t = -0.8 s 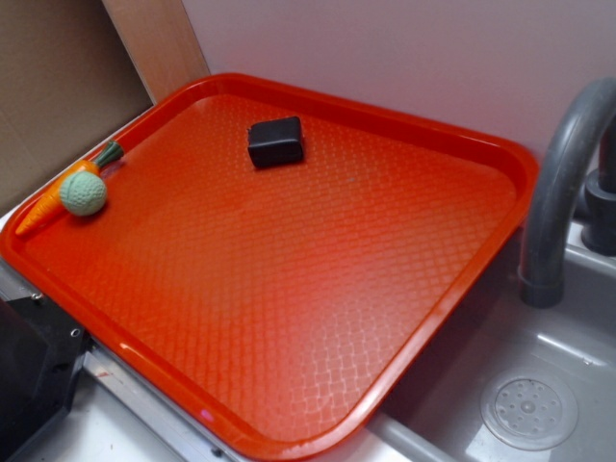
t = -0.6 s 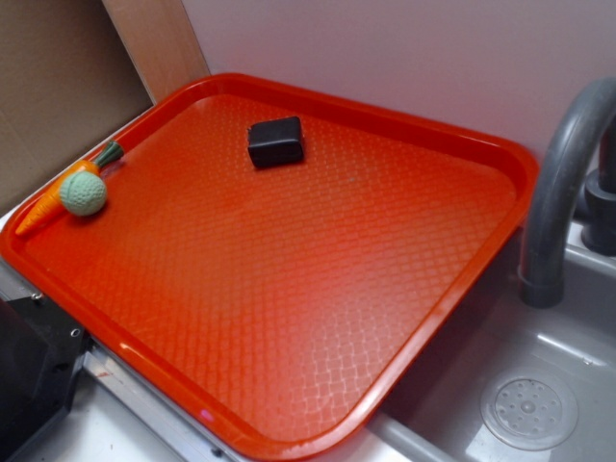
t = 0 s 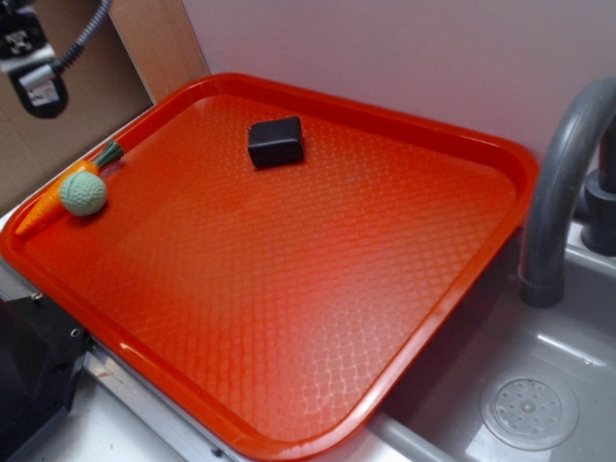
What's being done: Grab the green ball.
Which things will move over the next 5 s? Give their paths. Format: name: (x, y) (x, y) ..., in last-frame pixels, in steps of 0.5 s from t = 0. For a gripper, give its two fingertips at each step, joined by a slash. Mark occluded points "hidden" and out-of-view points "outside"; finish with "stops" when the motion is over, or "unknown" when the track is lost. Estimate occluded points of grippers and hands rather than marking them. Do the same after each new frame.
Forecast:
green ball: (83, 193) (83, 193) (83, 193) (78, 197) (69, 204) (72, 205) (73, 208) (76, 210) (79, 209) (80, 205) (81, 201)
orange toy carrot: (67, 188) (67, 188) (67, 188) (83, 176) (110, 158) stops
black robot gripper: (46, 112)/(35, 60) (90, 178)/(92, 122) (107, 212)/(113, 153) (78, 216)/(80, 156) (46, 232)/(47, 171) (48, 234)/(53, 181) (49, 225)/(56, 188) (51, 220)/(60, 190) (58, 225)/(66, 188) (69, 232)/(73, 189) (82, 240)/(79, 193)

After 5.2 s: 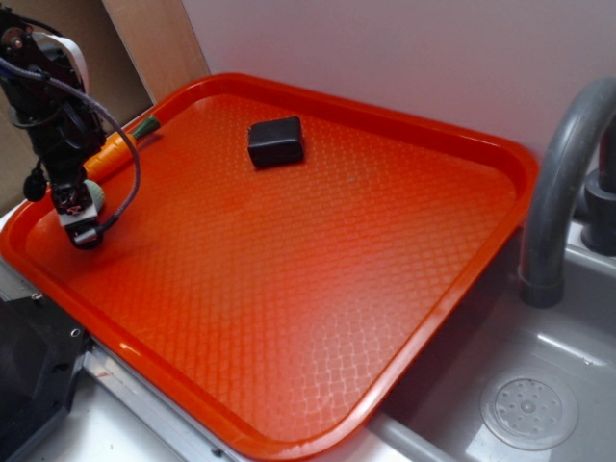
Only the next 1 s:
black robot gripper: (88, 244)/(81, 194) (90, 236)/(85, 191) (93, 229)/(89, 188)

